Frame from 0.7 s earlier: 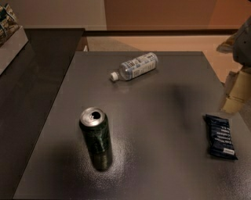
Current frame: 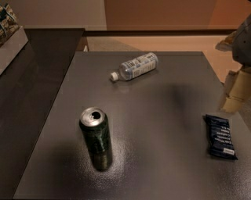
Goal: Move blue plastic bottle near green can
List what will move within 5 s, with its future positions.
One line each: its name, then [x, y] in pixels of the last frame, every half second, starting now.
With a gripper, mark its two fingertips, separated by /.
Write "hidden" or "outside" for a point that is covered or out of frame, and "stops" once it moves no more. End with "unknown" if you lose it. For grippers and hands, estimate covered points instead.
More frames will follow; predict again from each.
robot gripper: [224, 114]/[216, 48] [209, 105]/[197, 42] [195, 96]/[178, 36] [181, 87]/[160, 33] [169, 81]/[147, 33] [159, 77]/[136, 33] [153, 75]/[130, 36] [150, 75]/[127, 39] [150, 77]/[126, 43] [148, 78]/[126, 49] [146, 77]/[130, 55]

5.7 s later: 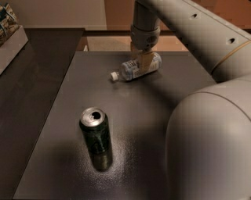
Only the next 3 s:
clear plastic bottle with blue label: [138, 67] [140, 69] [141, 75] [144, 88] [147, 102] [148, 109] [146, 111]
robot gripper: [144, 73]/[134, 59] [147, 76]/[136, 60] [149, 82]/[137, 65] [153, 95]/[140, 78] [156, 109]/[142, 91] [156, 116]/[142, 97] [155, 118]/[140, 99]

